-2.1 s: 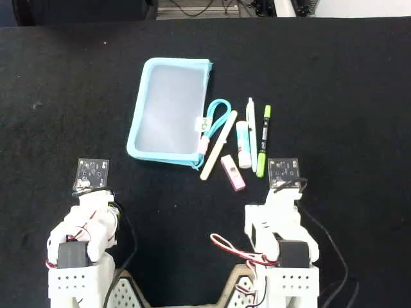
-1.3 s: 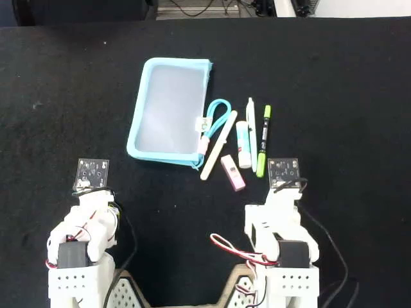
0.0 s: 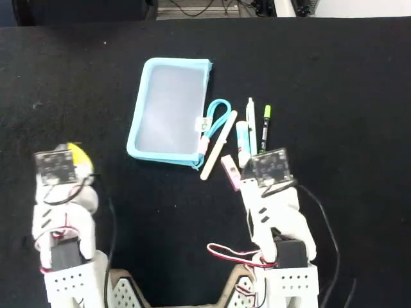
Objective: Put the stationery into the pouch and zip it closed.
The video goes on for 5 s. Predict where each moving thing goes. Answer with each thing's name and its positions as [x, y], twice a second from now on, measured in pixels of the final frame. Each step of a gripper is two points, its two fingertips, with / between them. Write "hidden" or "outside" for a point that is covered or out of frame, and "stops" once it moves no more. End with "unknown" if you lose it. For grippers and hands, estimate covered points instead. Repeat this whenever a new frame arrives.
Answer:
translucent blue zipper pouch: [170, 112] [170, 112] [170, 112] [170, 112] [169, 110] [167, 104] [167, 102] [166, 105] stops
left gripper: [63, 144]/[69, 143] [57, 124]/[62, 123] [65, 121]/[70, 120] [82, 129]/[87, 129] [86, 136]/[91, 135] [76, 137]/[82, 136] stops
right gripper: [250, 160]/[254, 158] [261, 134]/[266, 133] [246, 129]/[252, 127] [213, 140]/[222, 133] [189, 149]/[200, 139] [185, 150]/[194, 139] [187, 148]/[195, 140] [185, 155]/[191, 148] [182, 162]/[188, 155] [180, 172]/[185, 163] [180, 178]/[184, 165]

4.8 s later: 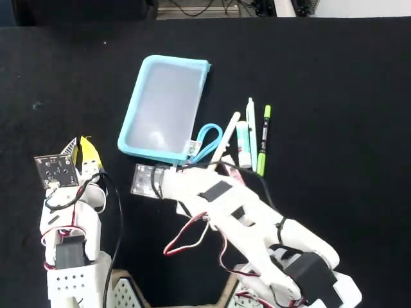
right gripper: [180, 182]/[184, 169] [180, 172]/[184, 159] [175, 169]/[178, 162] [173, 172]/[177, 165] [170, 174]/[176, 165] [171, 176]/[177, 166] [185, 172]/[193, 162] [189, 165]/[196, 157] [190, 158]/[196, 152] [190, 151]/[195, 146] [185, 144]/[191, 138]

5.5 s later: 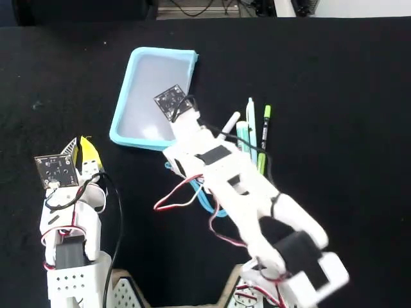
translucent blue zipper pouch: [153, 99] [154, 99] [155, 100] [160, 111] [160, 111] [160, 112] [165, 120] [166, 123] [166, 116] [165, 113] [168, 120]
right gripper: [180, 136]/[187, 130] [173, 162]/[182, 153] [189, 156]/[198, 147] [196, 171]/[203, 162] [190, 171]/[197, 162] [185, 171]/[192, 163] [188, 178]/[193, 173] [190, 176]/[194, 172] [187, 158]/[190, 154] [184, 145]/[188, 141] [188, 160]/[192, 156]

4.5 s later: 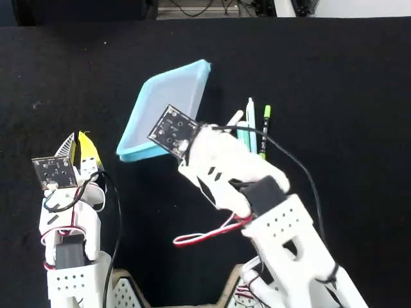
translucent blue zipper pouch: [165, 112] [167, 119] [182, 144] [187, 149] [187, 149] [186, 147] [182, 137] [177, 132] [171, 129] [155, 117] [139, 108]
left gripper: [74, 132]/[80, 131] [74, 132]/[80, 131] [73, 132]/[78, 131] [73, 132]/[78, 131] [71, 132]/[77, 131] [69, 133]/[75, 132] [89, 131]/[95, 130] [106, 133]/[115, 134] [121, 138]/[134, 140] [134, 141]/[149, 146] [134, 142]/[148, 146]
right gripper: [184, 144]/[188, 140] [186, 158]/[190, 155] [215, 180]/[219, 176] [229, 194]/[233, 191] [224, 194]/[227, 191] [221, 194]/[225, 191] [217, 178]/[221, 175] [208, 168]/[212, 165] [196, 163]/[200, 159] [176, 154]/[179, 150] [161, 150]/[164, 146]

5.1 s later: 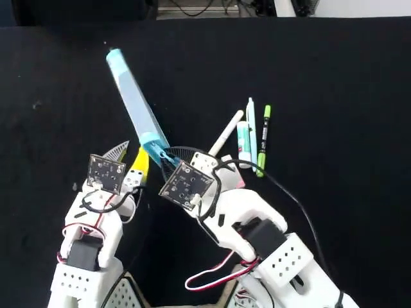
translucent blue zipper pouch: [138, 109] [136, 112] [133, 118] [141, 119] [143, 118] [140, 119] [132, 126] [132, 130] stops
left gripper: [129, 141]/[143, 145] [108, 147]/[123, 149] [79, 144]/[96, 143] [95, 157]/[115, 158] [100, 152]/[119, 153] [120, 156]/[137, 158] [125, 168]/[142, 172] [114, 171]/[130, 175] [108, 167]/[124, 172] [127, 170]/[140, 179] [132, 163]/[143, 171]
right gripper: [161, 152]/[164, 148] [156, 157]/[159, 153] [147, 167]/[150, 163] [149, 169]/[152, 165] [149, 169]/[152, 165] [149, 169]/[152, 165] [149, 170]/[152, 166] stops

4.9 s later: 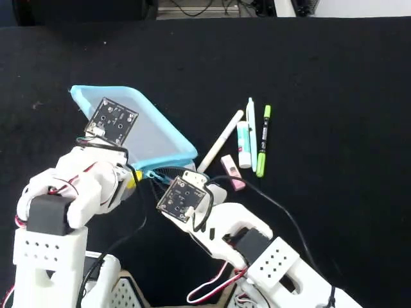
translucent blue zipper pouch: [132, 131] [132, 131] [132, 129] [133, 128] [135, 126] [156, 127] [146, 128] [132, 136] [127, 141] [128, 136] [133, 140]
left gripper: [132, 163]/[143, 172] [132, 162]/[145, 170] [137, 164]/[144, 167] [141, 168]/[145, 172] [135, 165]/[139, 168] [133, 160]/[136, 163] [110, 150]/[114, 153] [93, 148]/[97, 151] [86, 143]/[91, 146] [88, 129]/[93, 132] [95, 133]/[100, 137]
right gripper: [150, 173]/[153, 169] [150, 173]/[153, 169] [150, 173]/[153, 169] [150, 173]/[153, 169] [150, 173]/[153, 169] [156, 167]/[159, 164] [163, 164]/[166, 160] [176, 153]/[179, 149] [184, 141]/[187, 137] [180, 136]/[184, 132] [180, 139]/[187, 130]

